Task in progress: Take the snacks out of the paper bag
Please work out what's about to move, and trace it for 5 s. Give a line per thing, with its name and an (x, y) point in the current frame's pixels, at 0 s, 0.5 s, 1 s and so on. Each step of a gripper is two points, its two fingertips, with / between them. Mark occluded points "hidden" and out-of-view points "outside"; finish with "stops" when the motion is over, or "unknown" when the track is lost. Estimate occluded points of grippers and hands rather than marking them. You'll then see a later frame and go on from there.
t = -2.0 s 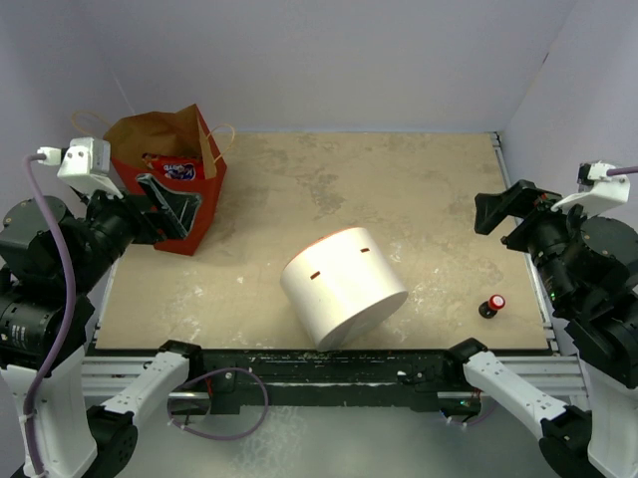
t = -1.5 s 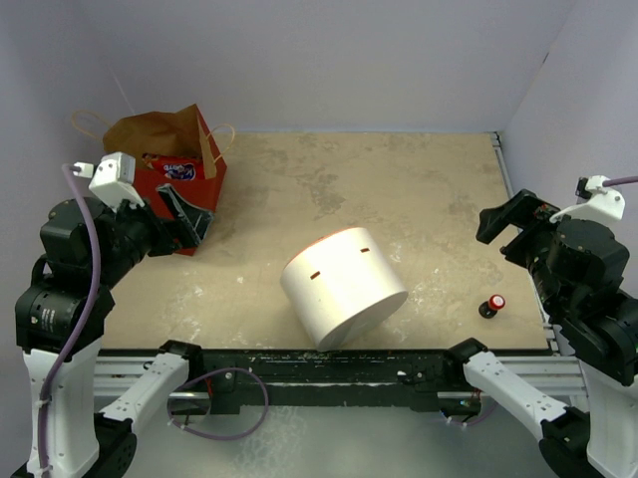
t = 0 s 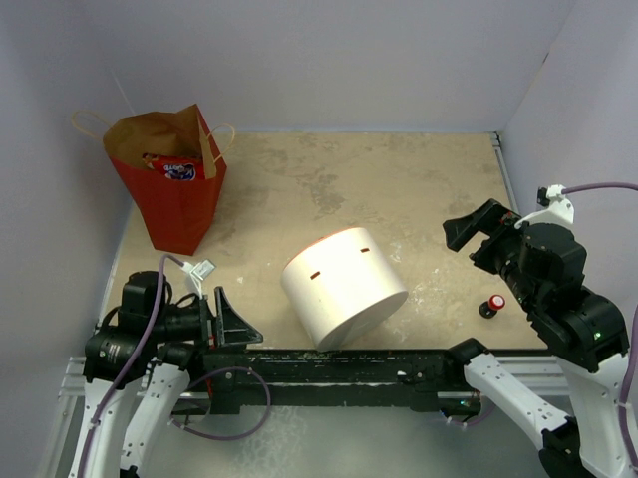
white cylindrical container: (344, 288) (349, 287) (357, 285) (371, 276) (428, 223) (448, 203) stops
robot's left gripper: (248, 343)/(262, 336) (256, 323)/(268, 315) (290, 318)/(309, 317) (326, 310)/(347, 310) (375, 266)/(399, 265) (403, 236)/(429, 237) (324, 274)/(350, 280) (242, 263)/(281, 262) (185, 164)/(231, 156) (206, 137)/(243, 129) (228, 134)/(252, 131)
robot's right gripper: (446, 220)/(482, 238) (443, 218)/(479, 234) (437, 218)/(473, 234) (444, 221)/(480, 237) (463, 221)/(500, 241) (468, 227)/(505, 248) (431, 209)/(467, 222) (405, 196)/(439, 209) (398, 179)/(434, 193) (400, 163)/(439, 169) (401, 171)/(442, 168)

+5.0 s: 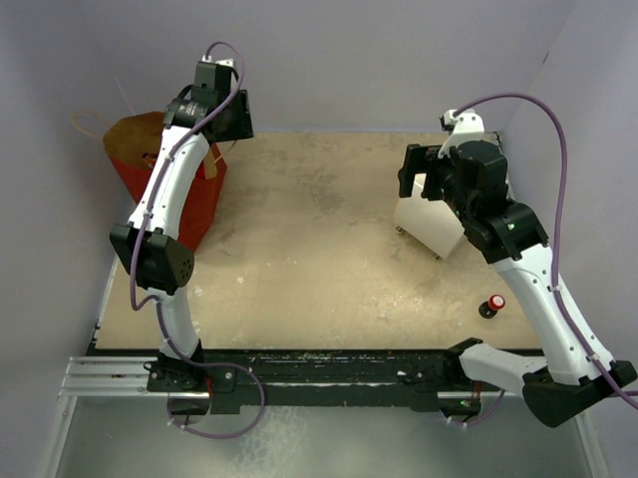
red paper bag: (169, 177) (170, 179) (193, 194) (229, 223) (251, 236) (251, 236) (251, 236) (251, 236) (246, 232) (236, 225) (243, 241)
red cookie packet: (177, 179) (181, 180) (210, 197) (246, 227) (265, 237) (265, 237) (265, 237) (264, 237) (253, 231) (231, 217) (237, 230)
robot's left gripper: (231, 136)/(250, 133) (233, 148)/(233, 148) (271, 200)/(271, 200) (339, 236)/(340, 237) (244, 169)/(282, 162) (150, 179)/(185, 156) (176, 169)/(190, 158) (190, 167)/(190, 167) (200, 150)/(200, 150) (214, 166)/(214, 166) (228, 181)/(228, 181)
robot's right gripper: (401, 171)/(443, 168) (406, 175)/(447, 172) (398, 183)/(439, 180) (394, 189)/(433, 190) (392, 186)/(431, 186) (368, 201)/(406, 190) (357, 203)/(392, 187) (368, 180)/(407, 168) (338, 216)/(370, 216) (328, 222)/(357, 221) (279, 252)/(300, 228)

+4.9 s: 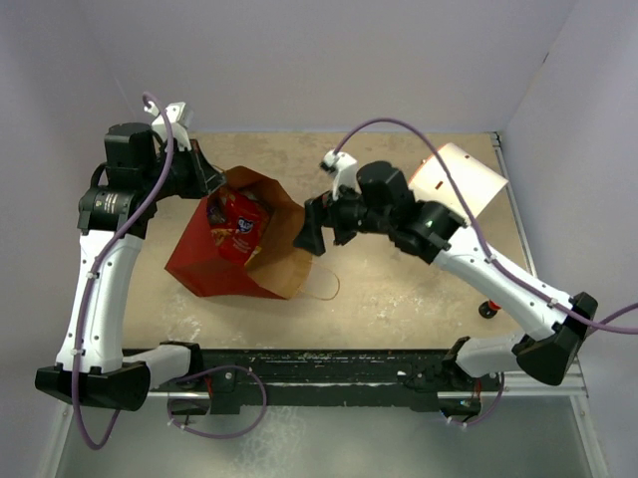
red paper bag: (242, 239) (244, 248) (246, 252) (245, 251) (242, 254) (241, 257) (239, 259) (241, 261) (239, 261) (219, 257) (227, 252)
red cookie packet: (237, 228) (238, 238) (239, 244) (238, 242) (238, 245) (239, 245) (241, 241) (249, 218) (281, 157) (353, 148) (355, 193)
yellow snack bar: hidden hidden hidden hidden hidden hidden hidden (246, 273) (245, 272) (224, 269) (234, 264)
silver snack packet: hidden hidden hidden hidden hidden hidden hidden hidden (219, 259) (200, 253) (207, 250)
robot's left gripper: (225, 178)/(225, 178) (230, 186)/(230, 186) (230, 194)/(230, 194) (229, 198)/(229, 198) (220, 204)/(220, 204) (212, 204)/(212, 204) (206, 204)/(206, 204) (196, 210)/(196, 210) (188, 212)/(188, 212) (165, 195)/(165, 195) (169, 198)/(169, 198)
robot's right gripper: (295, 241)/(321, 223) (240, 234)/(263, 218) (232, 219)/(260, 210) (224, 205)/(244, 201) (226, 209)/(226, 209) (227, 209)/(227, 209) (224, 200)/(224, 200) (233, 177)/(233, 177) (275, 104)/(275, 104) (355, 69)/(355, 69) (362, 153)/(362, 153)

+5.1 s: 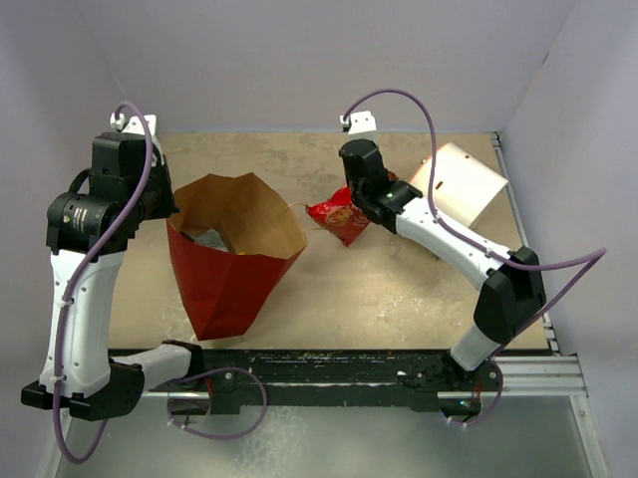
red paper bag: (231, 251) (223, 258) (221, 266) (235, 260) (221, 246) (205, 250) (223, 253) (228, 259) (232, 269) (228, 276) (227, 277)
red cookie packet: (351, 207) (345, 190) (336, 183) stops
yellow snack bar: (239, 262) (228, 276) (226, 283) (247, 280) (231, 266) (195, 263) hidden hidden (235, 283) (225, 293) (222, 295)
silver snack packet: (211, 250) (206, 259) (205, 265) (225, 266) (211, 249) (183, 237) hidden hidden hidden (230, 269) (227, 269)
robot's left gripper: (168, 198)/(168, 198) (161, 197)/(161, 197) (167, 200)/(167, 200) (189, 202)/(189, 202) (134, 177)/(134, 177) (221, 190)/(221, 190) (257, 232)/(257, 232) (273, 248)/(273, 248) (253, 242)/(253, 242) (243, 256)/(243, 256) (241, 256)/(241, 256)
robot's right gripper: (362, 160)/(362, 160) (321, 140)/(331, 138) (303, 135)/(322, 132) (309, 178)/(328, 175) (316, 179)/(335, 176) (325, 200)/(344, 193) (304, 231)/(317, 213) (293, 281)/(296, 260) (254, 324)/(252, 309) (243, 320)/(242, 299) (245, 296)/(238, 274)

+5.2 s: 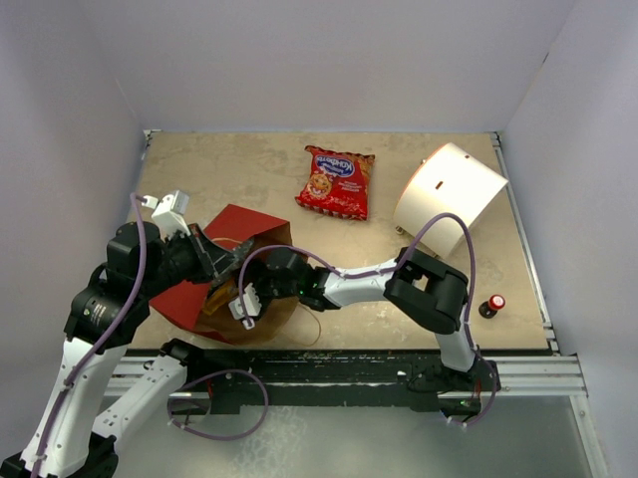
yellow snack bar: (220, 296) (218, 297) hidden hidden hidden (283, 278) (334, 265) hidden (344, 241) stops
robot's left gripper: (239, 255)/(239, 255) (236, 257)/(236, 257) (237, 254)/(237, 254) (232, 254)/(232, 254) (227, 253)/(227, 253) (232, 248)/(232, 248) (231, 245)/(231, 245) (231, 246)/(231, 246) (227, 251)/(227, 251) stops
robot's right gripper: (241, 294)/(232, 275) (234, 294)/(222, 276) (235, 294)/(224, 277) (229, 282)/(228, 280) (245, 267)/(245, 267) (300, 272)/(300, 272) (362, 259)/(362, 259) (354, 235)/(354, 235) (346, 252)/(350, 237) (287, 304)/(284, 280) (239, 285)/(229, 267)

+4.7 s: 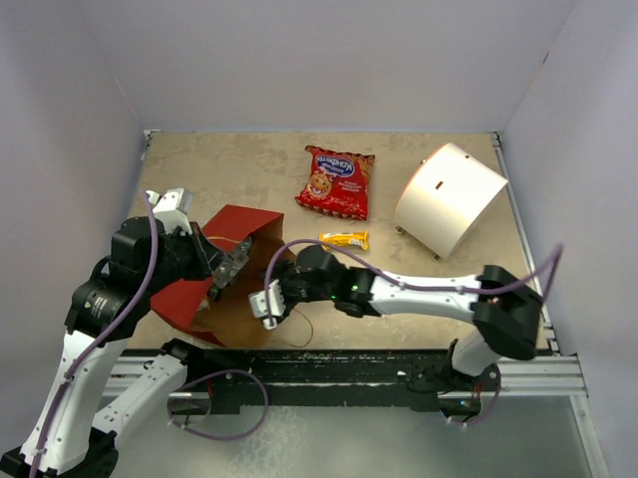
silver snack packet: (227, 271) (222, 271) (221, 271) hidden hidden (220, 286) (242, 305) (312, 263) hidden (344, 276) hidden
robot's right gripper: (262, 296)/(256, 274) (238, 285)/(227, 268) (238, 279)/(226, 262) (223, 264)/(220, 260) (220, 256)/(220, 256) (233, 271)/(233, 271) (250, 296)/(250, 296) (328, 265)/(328, 265) (345, 264)/(345, 264) (343, 277)/(350, 259) (288, 300)/(286, 273)

